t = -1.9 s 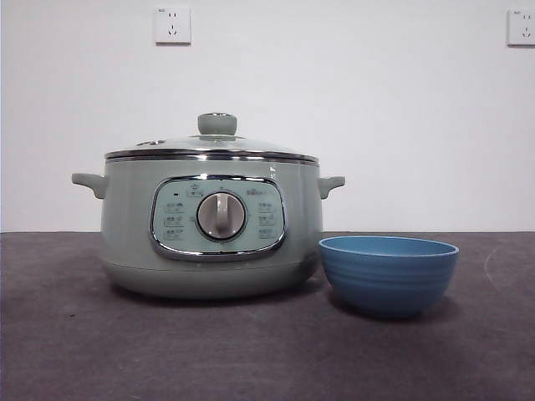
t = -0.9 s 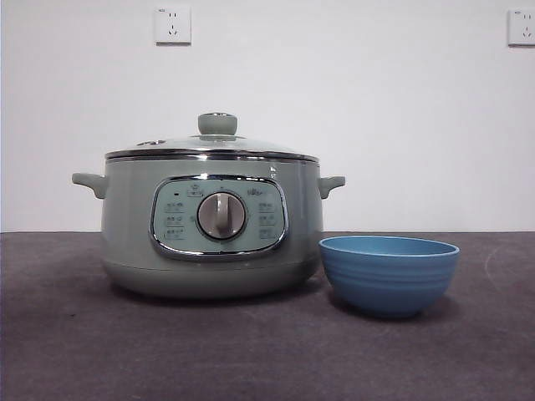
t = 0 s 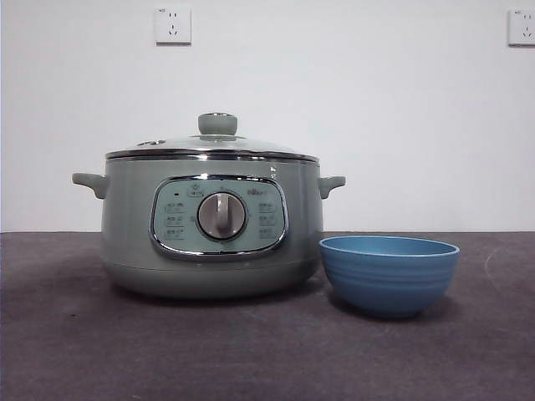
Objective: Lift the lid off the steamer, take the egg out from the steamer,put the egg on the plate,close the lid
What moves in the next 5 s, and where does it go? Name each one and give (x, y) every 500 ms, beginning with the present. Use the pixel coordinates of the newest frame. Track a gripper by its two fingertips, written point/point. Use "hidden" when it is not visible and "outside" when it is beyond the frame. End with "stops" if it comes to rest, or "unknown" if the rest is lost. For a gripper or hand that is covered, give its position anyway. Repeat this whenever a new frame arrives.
glass lid with green knob: (212, 145) (212, 145) (212, 145) (212, 145) (212, 145) (212, 145) (212, 143) (170, 24) hidden hidden hidden
left gripper: outside outside outside (198, 115)/(249, 103) (200, 133)/(255, 125) (205, 134)/(242, 133) (205, 134)/(241, 133) outside outside outside outside
right gripper: outside outside outside outside outside outside outside outside (238, 50)/(305, 98) (202, 117)/(266, 142) (178, 197)/(237, 206)

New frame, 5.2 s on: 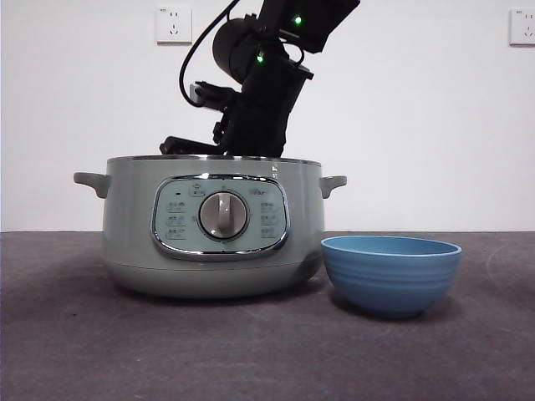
glass lid with green knob: hidden hidden hidden hidden hidden hidden hidden hidden (148, 36) (177, 75) (210, 127)
brown egg: hidden hidden (311, 9) (397, 81) (392, 213) (383, 258) hidden hidden hidden hidden hidden
left gripper: outside outside outside outside outside outside outside outside outside (194, 93)/(232, 91) (201, 112)/(238, 110)
right gripper: (178, 220)/(236, 227) (189, 219)/(222, 224) (284, 9)/(323, 21) (368, 85)/(412, 89) (361, 216)/(406, 218) (350, 266)/(392, 270) (340, 270)/(380, 274) (339, 179)/(392, 193) outside outside outside

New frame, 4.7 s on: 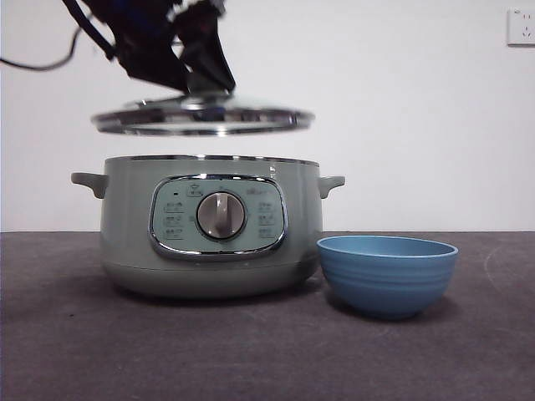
glass lid with green knob: (203, 111) (216, 140) stops
left gripper: (194, 93)/(232, 91) (207, 128)/(243, 126) (205, 131)/(243, 129) (199, 135)/(249, 134) (184, 53)/(238, 36) outside outside outside outside outside outside

